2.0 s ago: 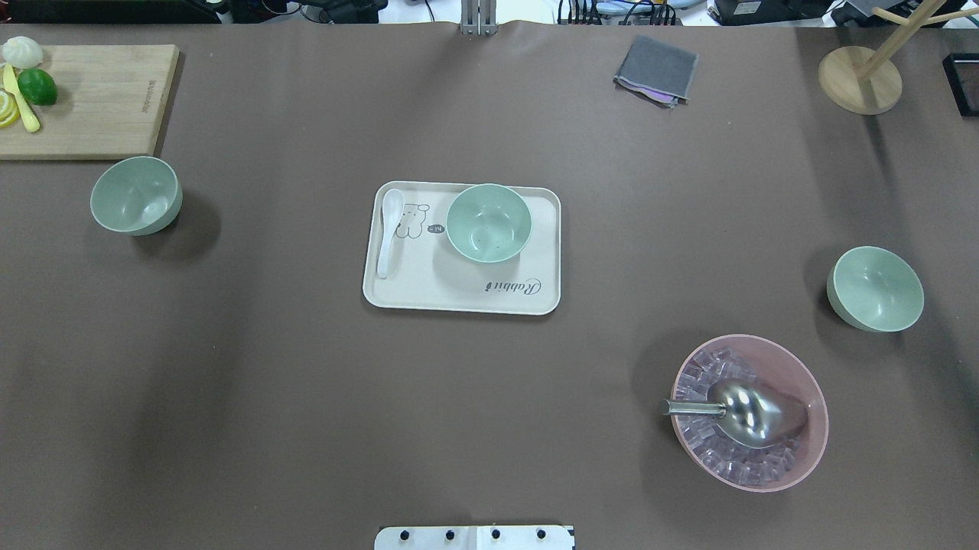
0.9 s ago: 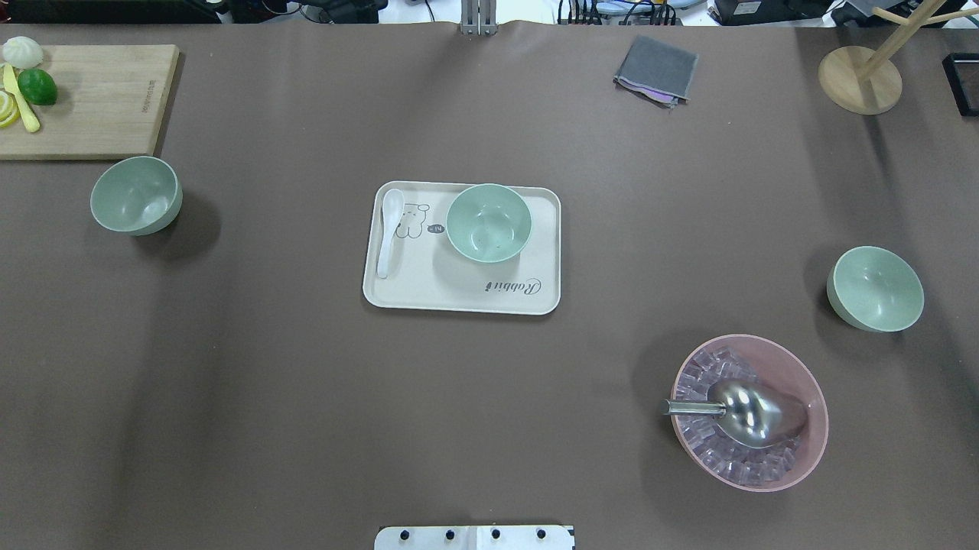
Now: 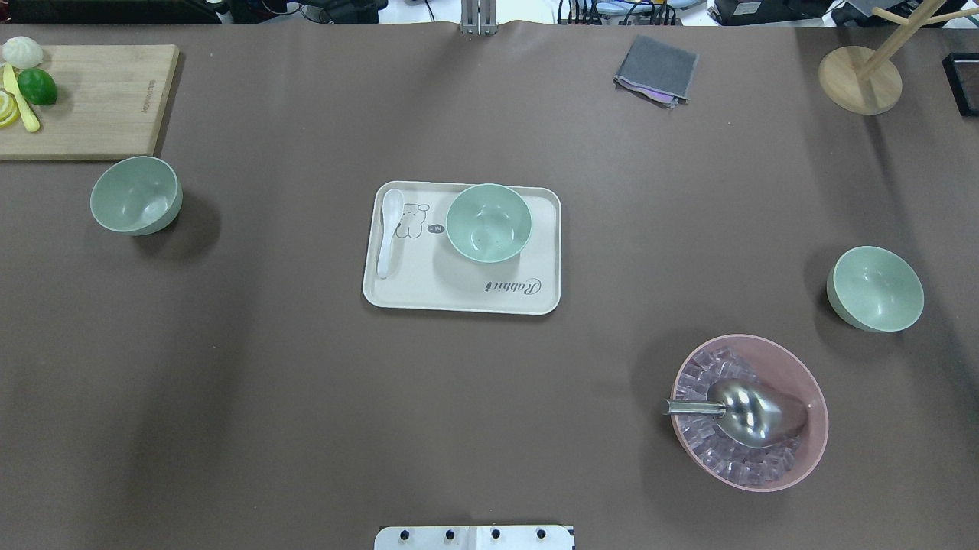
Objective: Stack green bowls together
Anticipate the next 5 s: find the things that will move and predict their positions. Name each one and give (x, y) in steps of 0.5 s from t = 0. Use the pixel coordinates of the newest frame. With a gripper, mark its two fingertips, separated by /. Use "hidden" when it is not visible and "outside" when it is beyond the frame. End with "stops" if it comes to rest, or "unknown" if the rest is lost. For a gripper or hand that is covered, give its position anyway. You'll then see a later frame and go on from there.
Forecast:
light green bowl: (875, 289) (875, 289) (875, 289) (875, 289) (875, 289) (875, 289) (871, 285) (852, 269) (785, 225) (657, 185) (573, 174)
robot's left gripper: outside outside outside outside outside outside outside outside outside (42, 178)/(91, 184) (90, 197)/(130, 203)
robot's right gripper: outside outside outside (930, 229)/outside (900, 256)/(947, 251) (905, 289)/(947, 283) (903, 292)/(932, 289) (896, 276)/(898, 276) (829, 226)/(831, 226) (690, 196)/(692, 197) (605, 191)/(607, 192)

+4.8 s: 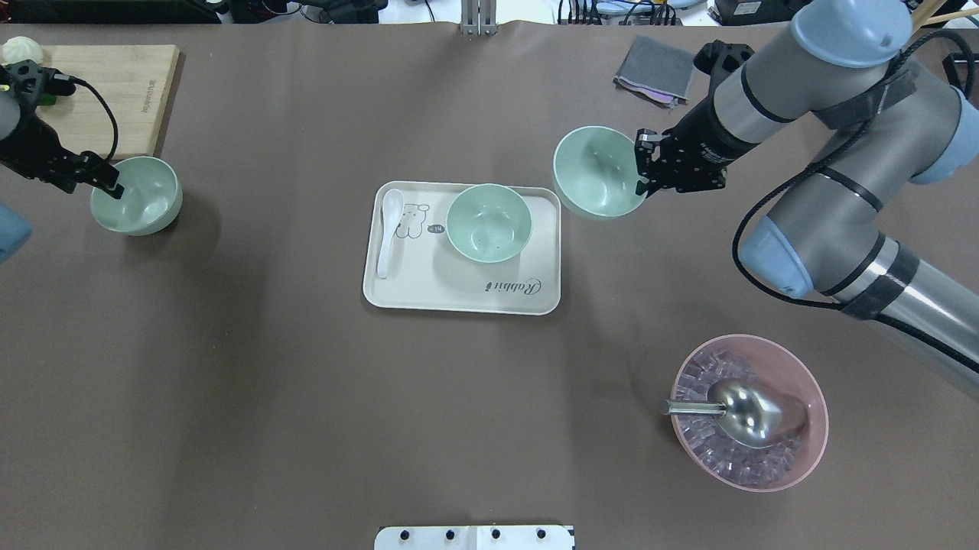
light green bowl: (598, 173) (548, 176) (502, 181) (490, 194) (488, 206) (489, 211) stops
light green bowl: (136, 196) (145, 199) (155, 200) (180, 186) (209, 172) (239, 167) (268, 163) (349, 172) (441, 183) (490, 191) (491, 191)
robot's left gripper: (74, 188)/(119, 194) (97, 201)/(132, 206) (123, 200)/(125, 200) (148, 189)/(150, 189) (175, 177)/(178, 177) (191, 166)/(193, 165) (217, 172)/(220, 171) (316, 188)/(319, 187) (409, 197)/(412, 196) (449, 206)/(451, 205) (452, 204)/(454, 204)
robot's right gripper: (641, 190)/(643, 191) (583, 192)/(586, 193) (545, 201)/(547, 202) (534, 207)/(537, 208) (527, 222)/(530, 223) (526, 224)/(529, 225) (521, 219)/(533, 225) (569, 165)/(615, 194) (712, 137)/(765, 165) (788, 142)/(841, 164) (797, 144)/(850, 165)

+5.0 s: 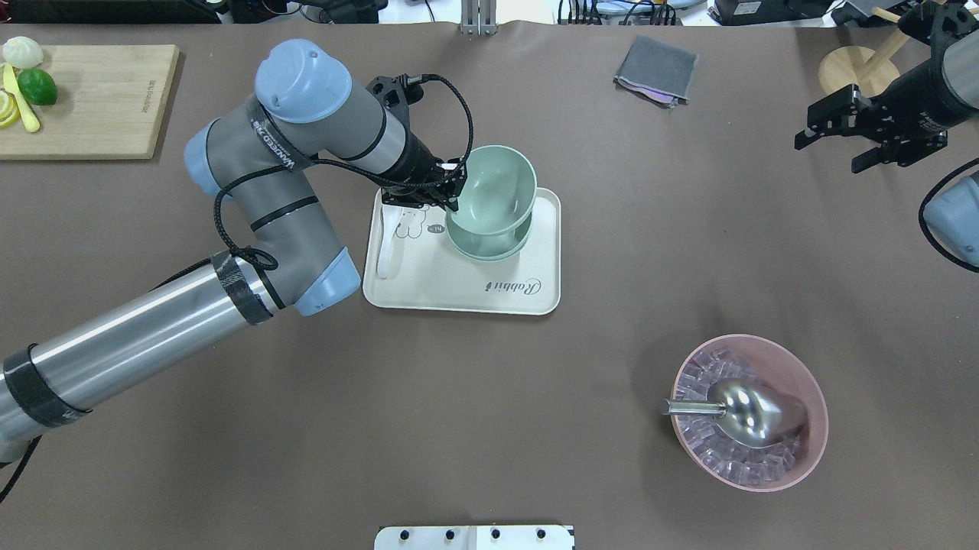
robot's left gripper: (452, 204)/(454, 204) (441, 203)/(466, 196) (409, 193)/(461, 177) (265, 168)/(313, 159) (54, 160)/(100, 171) outside outside outside outside outside outside
robot's right gripper: (798, 144)/(850, 165) (799, 146)/(852, 167) (800, 146)/(853, 167) (834, 149)/(888, 162) (914, 160)/(969, 161) outside outside outside outside outside outside

